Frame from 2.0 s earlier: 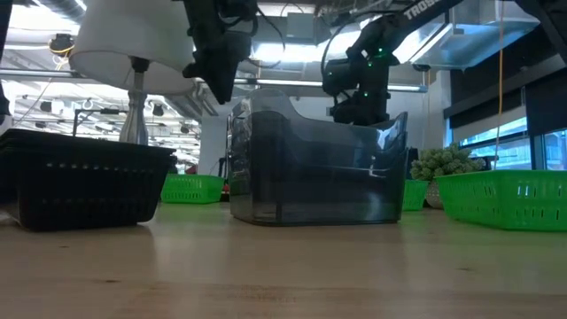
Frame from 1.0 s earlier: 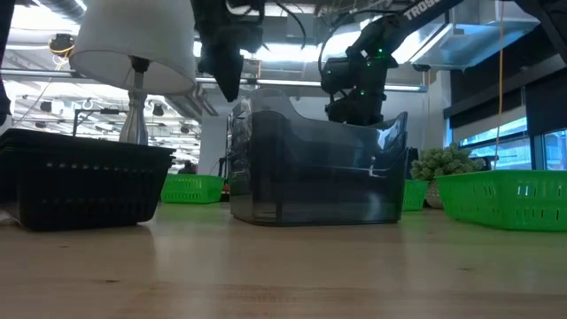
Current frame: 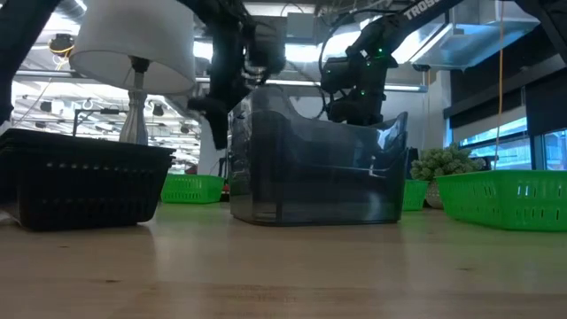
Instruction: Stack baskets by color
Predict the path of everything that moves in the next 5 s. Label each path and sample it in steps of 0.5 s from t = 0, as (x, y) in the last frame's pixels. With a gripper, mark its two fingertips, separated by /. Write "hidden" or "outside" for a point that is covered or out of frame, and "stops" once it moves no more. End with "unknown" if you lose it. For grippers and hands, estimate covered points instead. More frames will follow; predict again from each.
green plastic basket: (192, 189) (192, 189) (192, 189) (212, 189) (222, 190) (222, 190) (222, 190) (222, 190) (222, 190) (222, 190) (226, 186)
green plastic basket: (392, 195) (392, 195) (392, 195) (392, 195) (392, 195) (392, 195) (391, 194) (336, 159) (267, 115) (237, 133) (246, 146)
robot's left gripper: (224, 147)/(220, 148) (211, 166)/(208, 167) (213, 175)/(209, 176) (241, 176)/(237, 177) (251, 146)/(247, 147) (254, 75)/(252, 75) (254, 45)/(252, 46) (248, 35)/(246, 36) outside outside outside
robot's right gripper: (353, 162)/(358, 164) (353, 162)/(358, 164) (353, 162)/(358, 164) (353, 162)/(358, 164) (351, 161)/(357, 163) (350, 168)/(356, 170) (358, 193)/(364, 194) (333, 161)/(334, 161) (261, 87)/(261, 87) (221, 107)/(221, 108) (229, 125)/(229, 125)

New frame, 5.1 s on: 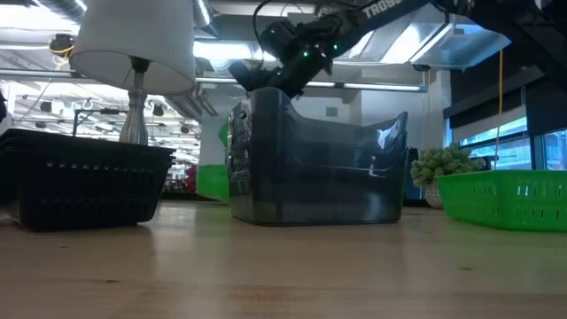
green plastic basket: (249, 148) (251, 129) (245, 150) (232, 160) (232, 160) (232, 161) (232, 162) (231, 169) (226, 183) stops
robot's right gripper: (237, 129)/(237, 129) (244, 113)/(244, 113) (237, 137)/(238, 137) (233, 138)/(238, 140) (235, 139)/(239, 141) (238, 144)/(241, 146) (240, 155)/(241, 155) (243, 156)/(245, 156) (242, 155)/(247, 157) (251, 108)/(254, 113) (312, 81)/(313, 87)

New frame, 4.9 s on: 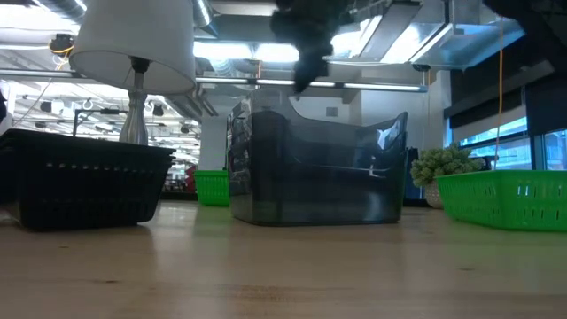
green plastic basket: (225, 191) (225, 191) (225, 191) (225, 191) (225, 191) (225, 191) (225, 191) (225, 191) (232, 186) (241, 179) hidden
green plastic basket: (225, 186) (225, 186) (225, 186) (225, 186) (225, 186) (225, 186) (225, 186) (225, 186) (233, 181) (243, 175) hidden
green plastic basket: (511, 200) (511, 200) (511, 200) (511, 200) (478, 175) (436, 144) (362, 103) (291, 97) (267, 124) (264, 147) hidden
robot's right gripper: (290, 86)/(291, 91) (406, 95)/(403, 101) (467, 169)/(461, 170) (466, 180)/(460, 180) (475, 203)/(470, 202) (425, 153)/(425, 153) (358, 85)/(358, 85) (281, 72)/(281, 72) (256, 106)/(256, 106) (267, 122)/(267, 122) (273, 128)/(273, 128)

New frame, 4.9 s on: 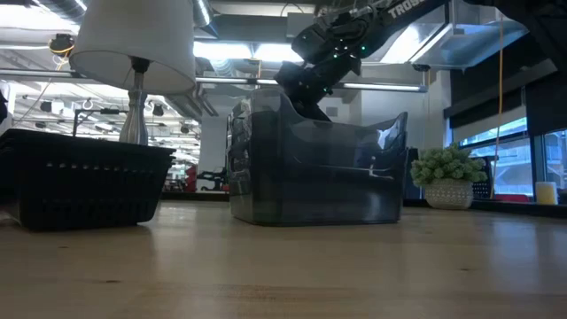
robot's left gripper: outside outside outside outside outside outside (183, 5)/(183, 4) outside outside outside outside
robot's right gripper: (272, 127)/(272, 127) (287, 136)/(287, 136) (293, 126)/(293, 126) (293, 140)/(293, 140) (293, 142)/(290, 140) (288, 133)/(285, 130) (297, 75)/(296, 75) (320, 11)/(320, 11) outside outside (426, 13)/(426, 13)

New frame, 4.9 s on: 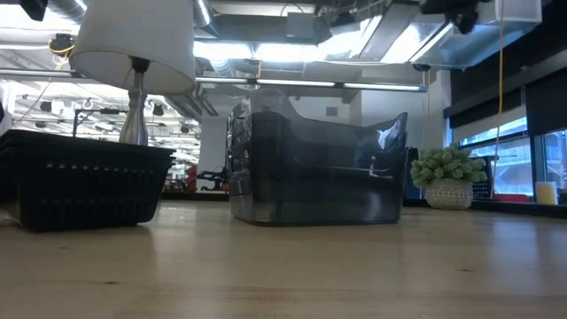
robot's left gripper: outside outside outside (137, 20)/(137, 20) (151, 73)/(151, 73) (152, 82)/(152, 82) stops
robot's right gripper: (418, 9)/(418, 9) (466, 20)/(466, 20) (488, 20)/(488, 20) (454, 34)/(454, 34) (436, 75)/(436, 75) (438, 87)/(437, 88) stops

